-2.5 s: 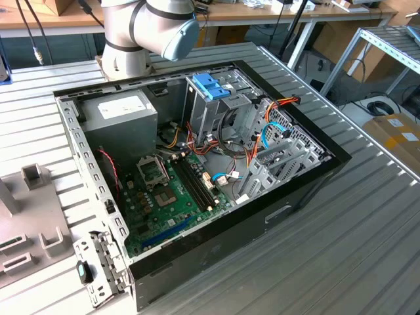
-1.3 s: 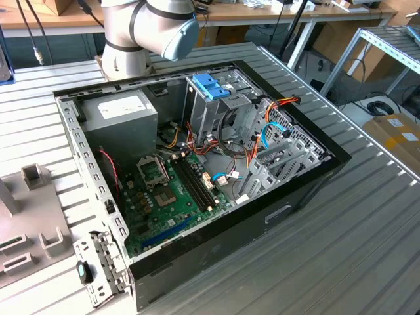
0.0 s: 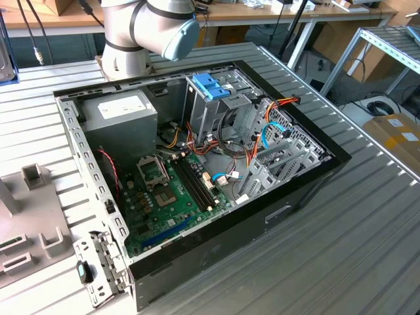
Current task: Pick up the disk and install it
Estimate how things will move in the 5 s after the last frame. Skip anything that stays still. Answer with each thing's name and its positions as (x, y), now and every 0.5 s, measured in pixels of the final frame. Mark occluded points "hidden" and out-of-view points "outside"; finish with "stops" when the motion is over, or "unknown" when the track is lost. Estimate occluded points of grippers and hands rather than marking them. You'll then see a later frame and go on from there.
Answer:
hard disk in blue caddy: (7, 58) (7, 56) (7, 54) (8, 52) (8, 51) (9, 49) (9, 48) (10, 48) (11, 47) stops

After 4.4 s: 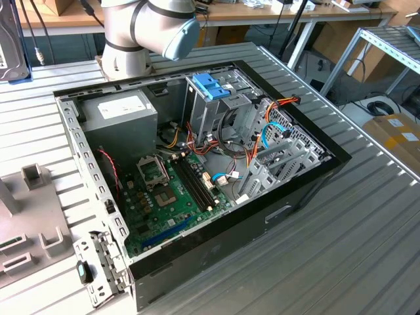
hard disk in blue caddy: (12, 46) (13, 45) (14, 45) (15, 44) (16, 44) (17, 43) stops

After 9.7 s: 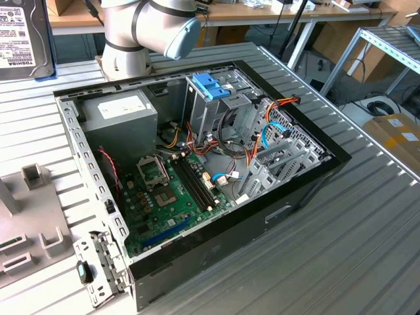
hard disk in blue caddy: (26, 41) (26, 41) (27, 41) (27, 41) (28, 42) (29, 42) (29, 43) (30, 44) (31, 45) stops

